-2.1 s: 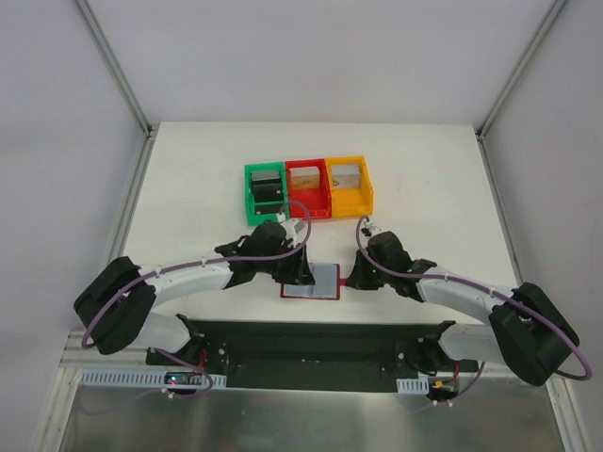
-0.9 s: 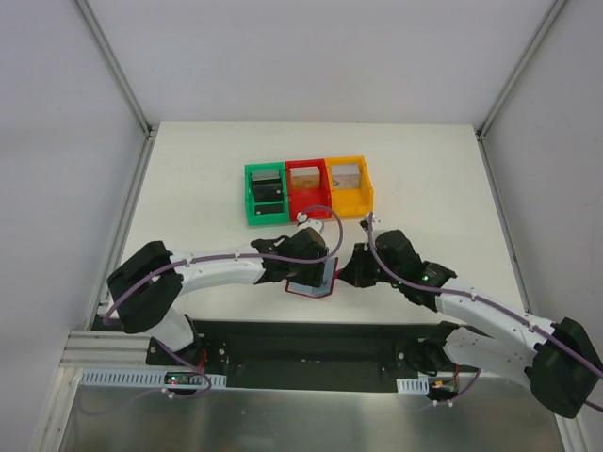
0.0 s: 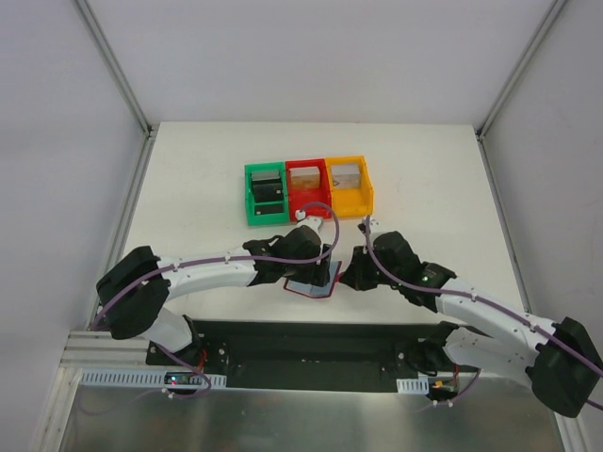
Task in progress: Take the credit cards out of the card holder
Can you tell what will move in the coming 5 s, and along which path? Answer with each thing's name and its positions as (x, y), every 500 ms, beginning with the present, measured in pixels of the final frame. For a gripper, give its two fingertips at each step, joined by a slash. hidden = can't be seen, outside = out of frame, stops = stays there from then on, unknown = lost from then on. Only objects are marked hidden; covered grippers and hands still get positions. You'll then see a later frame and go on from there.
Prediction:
red card holder: (313, 278) (316, 278) (316, 277) (318, 277) (320, 278) (323, 280) (325, 282) (325, 282) (325, 282) (325, 283) (324, 286)
robot's left gripper: (306, 272)/(329, 278) (310, 275)/(330, 280) (310, 275)/(325, 278) (296, 268)/(312, 270) (302, 270)/(315, 272) (307, 273)/(313, 275) (299, 281)/(301, 281) (283, 279)/(290, 280) (269, 273)/(279, 273) stops
robot's right gripper: (341, 279)/(341, 279) (342, 278)/(342, 278) (343, 279)/(343, 279) (343, 278)/(343, 278) (346, 281)/(346, 281) (352, 282)/(357, 281) (339, 278)/(345, 276) (328, 262)/(335, 261) (318, 258)/(328, 256) (307, 266)/(317, 262) (307, 259)/(318, 255)

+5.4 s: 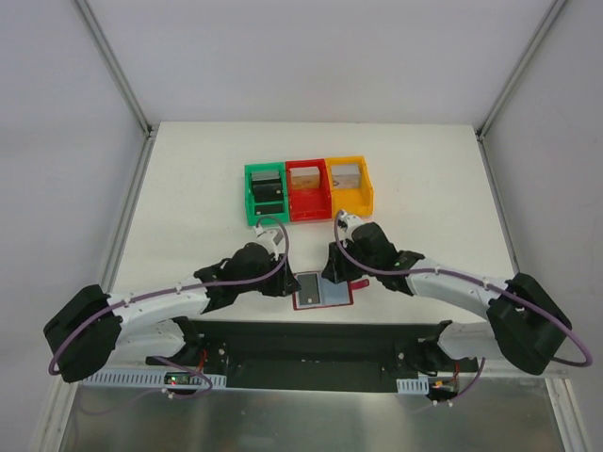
robot's right gripper: (323, 274)/(333, 270) (322, 282)/(331, 279) (318, 281)/(327, 278) (315, 285)/(323, 283) (313, 287)/(322, 285) (314, 286)/(322, 285) (313, 286)/(320, 285) (314, 284)/(320, 284) (314, 281)/(319, 281) (310, 282)/(315, 282) (309, 285)/(313, 285)

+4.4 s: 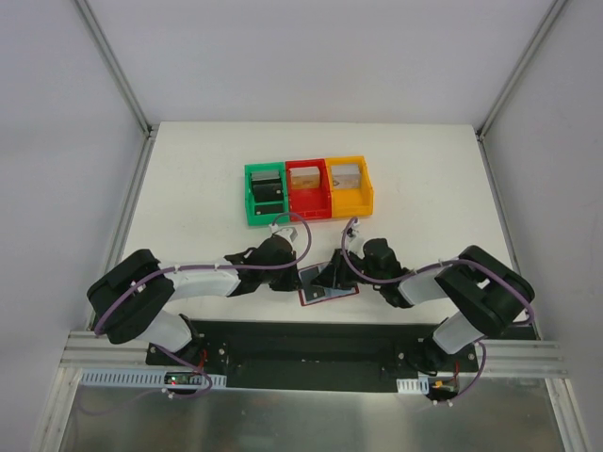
black credit card: (314, 284) (316, 283) (316, 283) (316, 283) (318, 283) (319, 283) (320, 282) (321, 282) (322, 282) (324, 282) (329, 281)
robot's right gripper: (310, 281)/(315, 282) (309, 285)/(314, 285) (311, 285)/(315, 285) (312, 284)/(316, 285) (316, 285)/(319, 286) (319, 284)/(321, 285) (321, 283)/(322, 284) (322, 281)/(324, 281) (325, 281)/(326, 282) (327, 282)/(327, 282) (333, 282)/(333, 282)

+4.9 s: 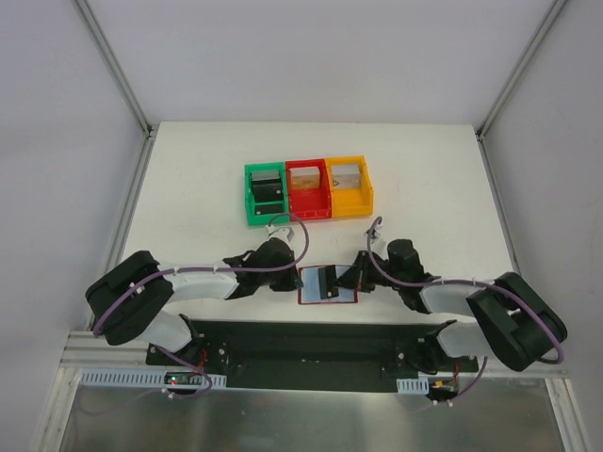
red card holder: (328, 284) (316, 284) (311, 283) stops
black credit card: (328, 282) (336, 275) (327, 278) (324, 289) (321, 300) (319, 298) (317, 295) (315, 292) (315, 290) (316, 289) (316, 283)
robot's left gripper: (299, 282)/(300, 282) (288, 279)/(299, 279) (279, 243)/(299, 248) (295, 257)/(302, 278) (301, 277)/(304, 292) (304, 288)/(305, 292) (303, 290)/(303, 290) (302, 288)/(302, 289) (303, 286)/(303, 286) (303, 284)/(303, 285) (296, 266)/(301, 287)
robot's right gripper: (332, 282)/(332, 282) (342, 276)/(342, 276) (336, 278)/(336, 278) (329, 291)/(329, 291) (327, 299)/(327, 299) (321, 294)/(321, 294) (315, 294)/(316, 289) (311, 284)/(311, 281) (311, 280)/(311, 278) stops

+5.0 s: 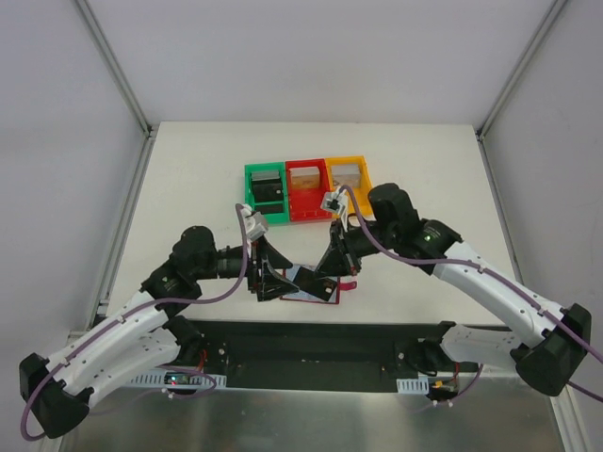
black credit card: (316, 283) (309, 232) (281, 191) (272, 193) (268, 201) (268, 202) (269, 202) (269, 201) (269, 200) (268, 197) (268, 193)
robot's left gripper: (293, 264)/(299, 285) (246, 241)/(265, 255) (236, 250)/(255, 259) (219, 252)/(240, 259) stops
robot's right gripper: (314, 274)/(314, 274) (315, 219)/(315, 219) (280, 186)/(280, 186) (269, 194)/(269, 194) (264, 200)/(264, 200) (266, 200)/(266, 200) (266, 201)/(266, 201) (265, 198)/(265, 198) (265, 197)/(265, 196) (265, 194)/(265, 191) (265, 191)/(265, 186)

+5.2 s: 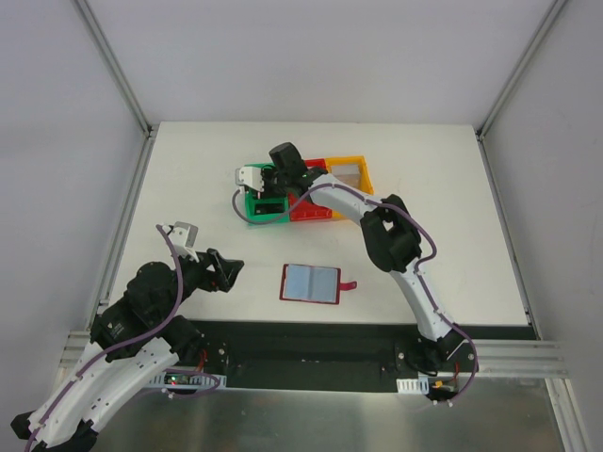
robot's left gripper: (218, 253)/(242, 260) (217, 253)/(242, 260) (224, 255)/(249, 261) (257, 271)/(277, 276) (285, 278)/(303, 283) (304, 282)/(319, 287) (314, 279)/(331, 285) (315, 280)/(332, 289) stops
robot's right gripper: (265, 189)/(265, 183) (265, 187)/(266, 179) (292, 177)/(296, 166) (325, 238)/(343, 223) (333, 272)/(357, 268) (334, 274)/(354, 271) (348, 273)/(370, 271) (352, 274)/(374, 272) (355, 273)/(378, 271) (348, 282)/(364, 280) (347, 285)/(357, 285)

